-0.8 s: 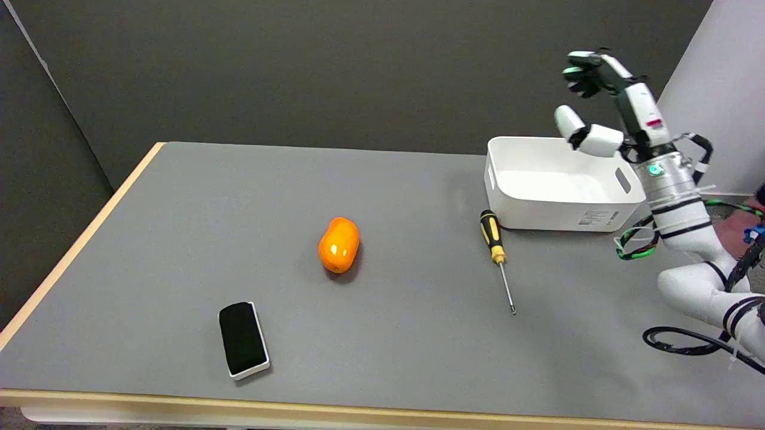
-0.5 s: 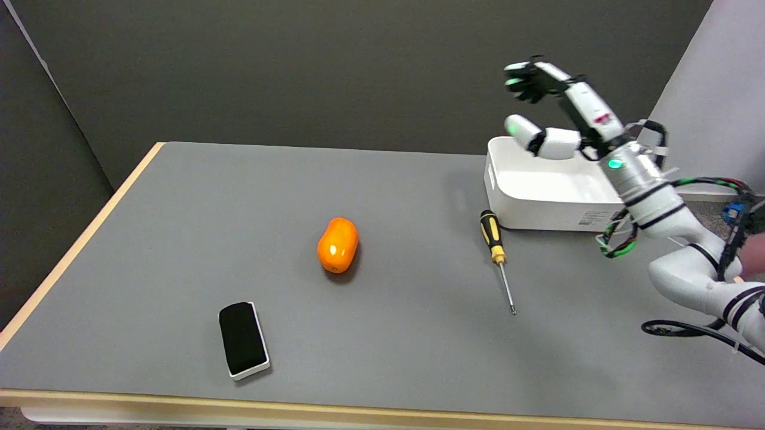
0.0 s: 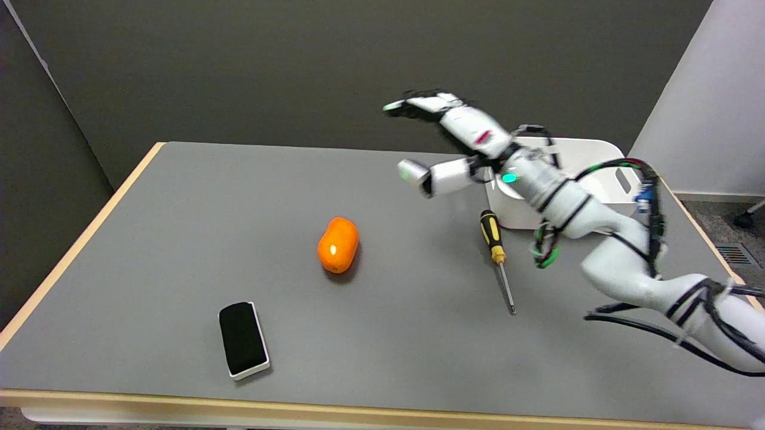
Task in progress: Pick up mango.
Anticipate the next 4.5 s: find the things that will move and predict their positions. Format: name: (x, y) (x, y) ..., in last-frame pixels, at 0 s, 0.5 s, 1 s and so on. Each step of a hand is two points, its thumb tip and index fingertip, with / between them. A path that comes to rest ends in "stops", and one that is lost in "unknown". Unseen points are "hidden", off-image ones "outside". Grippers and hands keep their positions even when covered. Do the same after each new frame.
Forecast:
white five-fingered robot hand: (402, 166)/(385, 109) (333, 207)/(292, 117) (324, 222)/(261, 152) (363, 216)/(304, 177) (390, 235)/(327, 193) (378, 248)/(316, 205) (367, 259)/(306, 216) (361, 266)/(306, 222) (357, 268)/(315, 220) (353, 271)/(325, 219)

